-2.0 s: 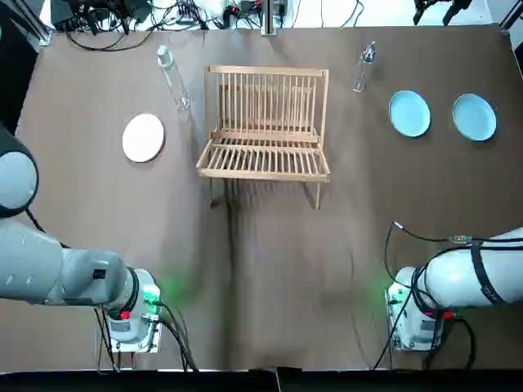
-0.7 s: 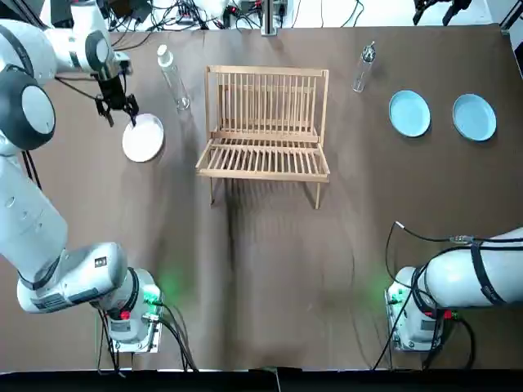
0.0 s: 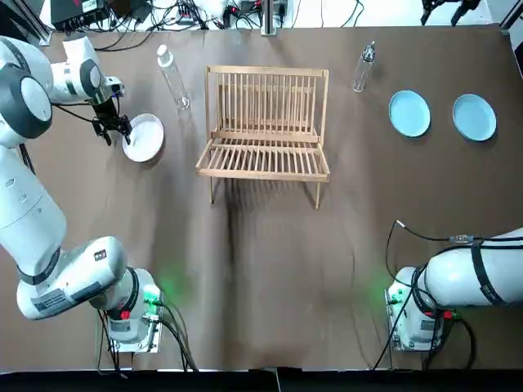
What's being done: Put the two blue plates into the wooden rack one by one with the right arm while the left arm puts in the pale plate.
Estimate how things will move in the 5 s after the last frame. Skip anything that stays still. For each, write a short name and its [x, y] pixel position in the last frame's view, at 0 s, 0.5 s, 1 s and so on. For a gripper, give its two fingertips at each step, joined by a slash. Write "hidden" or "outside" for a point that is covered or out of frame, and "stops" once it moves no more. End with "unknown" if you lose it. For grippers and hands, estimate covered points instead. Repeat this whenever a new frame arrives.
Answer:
pale pink plate: [143, 138] [142, 139] [142, 141] [144, 133] [171, 135] [202, 132] [224, 141] [236, 149] [240, 150] stops
blue plate: [409, 114] [409, 114] [409, 114] [409, 114] [409, 114] [408, 113] [409, 107] [413, 106] [386, 118] [332, 135] [305, 139]
left gripper: [110, 145]/[129, 144] [114, 143]/[126, 142] [118, 142]/[124, 141] [118, 131]/[122, 130] [142, 133]/[146, 131] [172, 132]/[176, 130] [196, 136]/[201, 134] [190, 128]/[207, 121] [165, 94]/[190, 89] [136, 49]/[162, 52] [126, 33]/[153, 38]
right gripper: [423, 24]/[453, 25] [424, 55]/[450, 58] [425, 86]/[448, 90] [424, 104]/[443, 110] [426, 111]/[434, 114] [427, 116]/[429, 117] [431, 106]/[434, 107] [436, 98]/[440, 100] [411, 109]/[414, 110] [358, 129]/[360, 130] [331, 136]/[334, 137]

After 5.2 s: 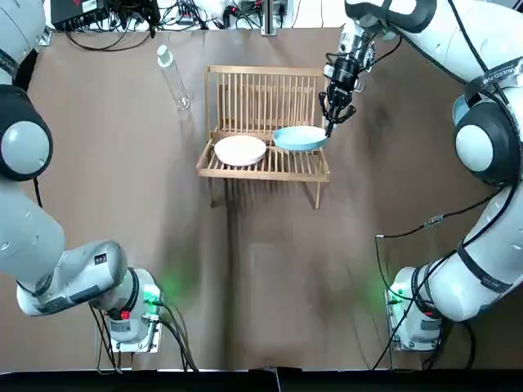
blue plate: [300, 138] [296, 151] stops
blue plate: [474, 117] [474, 117] [474, 117] [474, 117] [474, 117] [474, 117] [473, 119] [473, 122] [471, 124] [460, 124] [449, 127]
left gripper: [126, 33]/[153, 38] [124, 33]/[151, 37] [95, 34]/[127, 33] stops
right gripper: [326, 136]/[328, 137] [322, 132]/[333, 137] [348, 109]/[361, 114] [418, 90]/[432, 94] [474, 92]/[491, 93] [489, 115]/[496, 114] [490, 122]/[494, 121] [489, 123]/[492, 124] [487, 125]/[490, 126] [477, 124]/[481, 126] [467, 127]/[471, 127]

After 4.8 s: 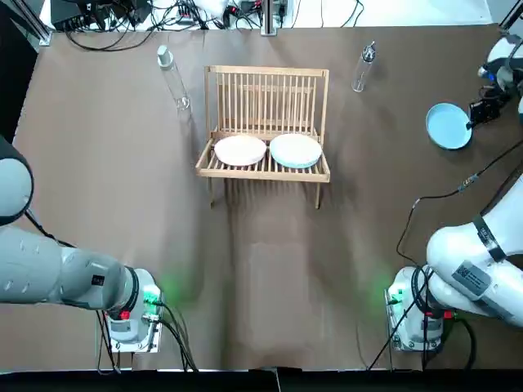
blue plate: [449, 126] [450, 129] [441, 127] [421, 126] [360, 129] [310, 134] [297, 145] [295, 148] stops
right gripper: [467, 127]/[471, 127] [468, 127]/[471, 127] [462, 124]/[465, 125] [444, 122]/[448, 123] [387, 125]/[390, 127] [337, 136]/[339, 139] [323, 148]/[325, 151] [319, 152]/[321, 155] [317, 146]/[325, 153] [353, 105]/[363, 110] [390, 75]/[401, 78]

